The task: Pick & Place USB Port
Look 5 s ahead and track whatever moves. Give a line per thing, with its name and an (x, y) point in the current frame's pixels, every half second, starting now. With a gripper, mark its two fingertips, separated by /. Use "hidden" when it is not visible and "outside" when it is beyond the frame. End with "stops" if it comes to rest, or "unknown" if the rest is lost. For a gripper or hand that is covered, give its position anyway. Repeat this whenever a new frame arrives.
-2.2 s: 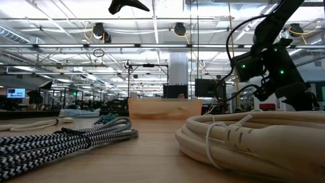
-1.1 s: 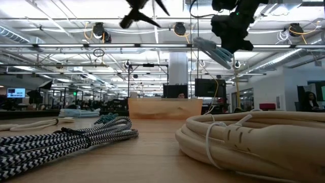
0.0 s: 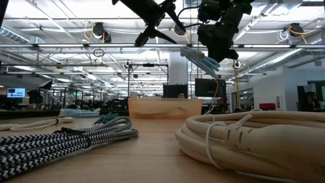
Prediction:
light blue coiled cable: (201, 61) (215, 56) (228, 51) (225, 48) (226, 47) (228, 49) (231, 50) (229, 53) (229, 55) (227, 54) (225, 53)
robot's left gripper: (177, 44)/(185, 33) (168, 46)/(175, 35) (178, 42)/(184, 28) (192, 41)/(197, 27) (196, 39)/(201, 24) (201, 42)/(206, 27) (203, 44)/(208, 29) (196, 51)/(202, 36) (198, 52)/(205, 33) (200, 53)/(208, 32) (201, 50)/(207, 36)
robot's right gripper: (208, 69)/(208, 69) (214, 66)/(214, 66) (220, 59)/(220, 59) (218, 52)/(218, 52) (214, 56)/(214, 56) (214, 57)/(214, 57) (216, 58)/(216, 58) (221, 59)/(221, 59) (220, 59)/(220, 59) (218, 58)/(218, 59) (217, 58)/(217, 58)

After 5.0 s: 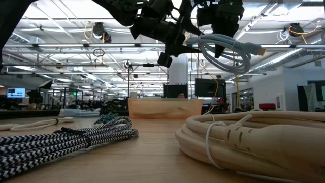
light blue coiled cable: (225, 53) (225, 55) (189, 51) (179, 38) (168, 25) (157, 11) (163, 10) (169, 9) (170, 10) (182, 15) (183, 51)
robot's left gripper: (201, 50)/(207, 36) (204, 44)/(205, 41) (178, 40)/(179, 38) (160, 22)/(162, 21) (145, 3)/(146, 3) outside outside outside outside outside outside
robot's right gripper: (217, 58)/(217, 58) (217, 57)/(216, 58) (209, 31)/(213, 34) (181, 12)/(186, 19) (178, 14)/(182, 21) (173, 8)/(179, 13) (172, 9)/(183, 19) (175, 14)/(185, 21) (181, 19)/(182, 20) (198, 22)/(198, 22) (197, 63)/(198, 63)

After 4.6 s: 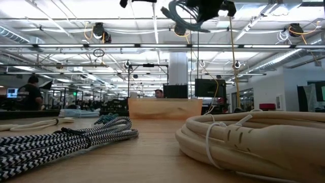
light blue coiled cable: (185, 16) (183, 60) (162, 71) (160, 79) (158, 88) (156, 94) (156, 96) (156, 98) (157, 102) (157, 104) (154, 102)
robot's left gripper: (157, 1)/outside outside outside outside outside outside outside stops
robot's right gripper: (200, 23)/(200, 23) (195, 68)/(195, 68) (176, 77)/(176, 77) (171, 93)/(171, 93) (167, 92)/(167, 92) (170, 103)/(171, 103) (168, 102)/(169, 102) (168, 103)/(172, 103) (179, 106)/(179, 106) (173, 105)/(173, 105) (169, 105)/(169, 105)

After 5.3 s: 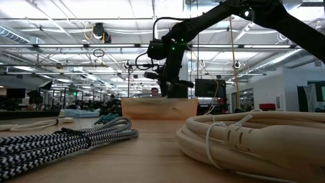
black-and-white braided cable: (62, 144) (62, 144) (62, 144) (62, 144) (62, 144) (62, 144) (62, 144) (62, 144) (63, 143) (64, 140) (69, 130)
robot's left gripper: outside outside outside (138, 8)/(140, 6) (136, 18)/(139, 15) (132, 16)/(135, 13) (113, 24)/(117, 18) (48, 26)/(56, 12) (56, 135)/(66, 123) (56, 140)/(61, 137) (64, 136)/(65, 136)
robot's right gripper: (163, 102)/(165, 102) (163, 100)/(166, 101) (160, 93)/(169, 95) (162, 41)/(170, 48) outside/(200, 4) outside (239, 0)/(243, 21) (233, 17)/(238, 36) (228, 21)/(234, 38) stops

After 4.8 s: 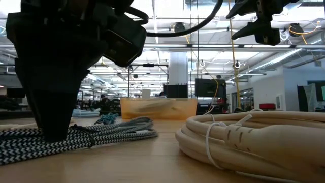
black-and-white braided cable: (70, 138) (69, 117) (119, 35) hidden hidden hidden hidden hidden hidden hidden hidden
robot's left gripper: (64, 138)/(67, 136) (66, 114)/(66, 114) (120, 36)/(120, 36) (164, 15)/(164, 15) outside outside outside outside outside outside outside
robot's right gripper: (228, 20)/(233, 38) (224, 13)/(229, 32) outside/(221, 20) outside outside outside outside outside outside outside outside

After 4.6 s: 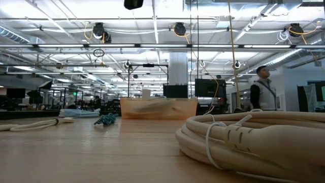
robot's left gripper: outside outside (171, 1)/outside (170, 4)/outside (170, 3)/outside (170, 3)/outside (170, 3)/outside (170, 3)/outside (171, 3)/outside (172, 3)/outside (171, 7)/(173, 3)
robot's right gripper: outside outside outside outside outside outside outside outside outside outside (271, 2)/(265, 17)

